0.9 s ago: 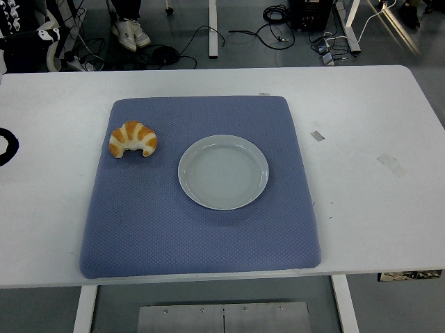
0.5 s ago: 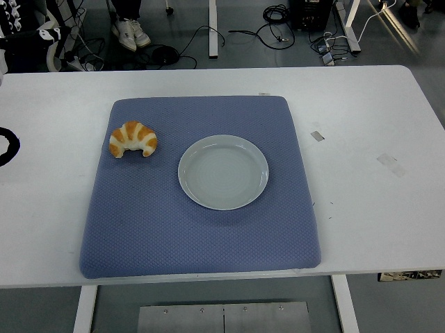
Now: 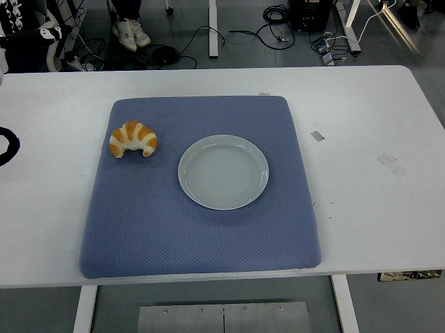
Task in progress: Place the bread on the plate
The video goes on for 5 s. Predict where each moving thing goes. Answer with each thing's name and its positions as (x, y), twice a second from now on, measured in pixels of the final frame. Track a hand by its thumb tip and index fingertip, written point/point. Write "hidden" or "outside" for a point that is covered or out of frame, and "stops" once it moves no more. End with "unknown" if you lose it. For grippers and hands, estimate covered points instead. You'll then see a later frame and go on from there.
left robot hand: (72, 29)/(20, 0) (73, 27)/(21, 0) (80, 32)/(28, 0) (100, 56)/(51, 3) (116, 91)/(100, 28) (124, 134)/(124, 76) (122, 146)/(125, 92) (127, 151)/(132, 98) (126, 151)/(131, 100) (129, 149)/(135, 102) (138, 151)/(145, 114)

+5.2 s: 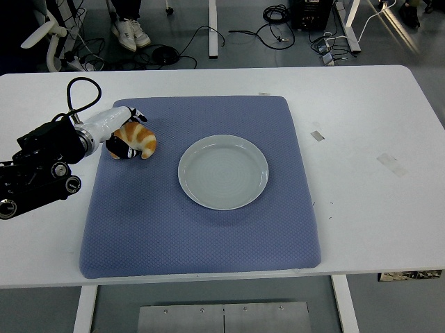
striped croissant: (132, 139) (135, 144) (134, 127) (172, 123) (202, 138) (214, 153) (215, 162) (220, 165) stops
left robot hand: (140, 153)/(147, 121) (142, 154)/(149, 132) (140, 135)/(147, 114) (177, 133)/(187, 111) (207, 148)/(218, 126) (218, 162)/(231, 142) (220, 168)/(234, 140) (221, 149)/(235, 89) (189, 86)/(179, 24) (116, 44)/(74, 0) (88, 53)/(51, 0)

